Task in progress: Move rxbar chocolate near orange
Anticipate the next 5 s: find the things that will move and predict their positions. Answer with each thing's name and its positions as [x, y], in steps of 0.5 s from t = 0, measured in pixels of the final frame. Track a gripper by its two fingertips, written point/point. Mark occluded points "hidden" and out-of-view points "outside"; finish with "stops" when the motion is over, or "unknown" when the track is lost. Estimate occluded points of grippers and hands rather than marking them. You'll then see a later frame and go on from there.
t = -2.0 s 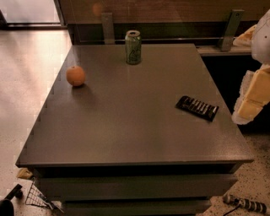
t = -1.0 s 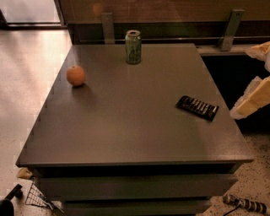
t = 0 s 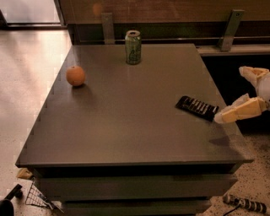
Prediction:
black rxbar chocolate bar: [197, 108] [197, 108] [197, 108] [197, 108] [197, 108] [197, 108] [197, 108] [201, 104] stops
white gripper with yellow fingers: [216, 119]/[241, 70] [214, 121]/[238, 73] [211, 122]/[234, 76] [204, 125]/[224, 83] [193, 128]/[210, 90] [190, 123]/[207, 90] [189, 115]/[203, 92] [193, 106]/[200, 93] stops

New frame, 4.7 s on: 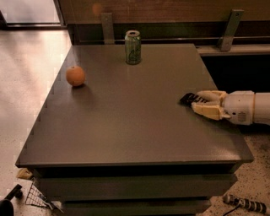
black rxbar chocolate bar: [201, 104] [201, 104] [201, 104] [201, 104] [200, 99] [196, 92] [182, 84] [161, 78] [138, 77] [117, 78] [97, 79]
white gripper with yellow fingers: [193, 106]/[198, 94] [193, 106]/[198, 94] [193, 106]/[198, 94] [193, 106]/[198, 94] [192, 101]/[197, 89] [188, 95]/[194, 82] [174, 88]/[179, 75] [153, 82]/[158, 68] [130, 81]/[133, 68] [110, 83]/[111, 70] [90, 85]/[89, 73]

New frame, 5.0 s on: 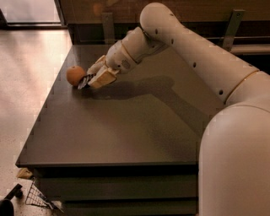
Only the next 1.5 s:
black rxbar chocolate bar: [97, 79] [96, 80] [97, 84] [98, 93]
white gripper with yellow fingers: [90, 85]/[89, 73] [90, 85]/[88, 73] [90, 89]/[87, 76] [93, 97]/[88, 71]

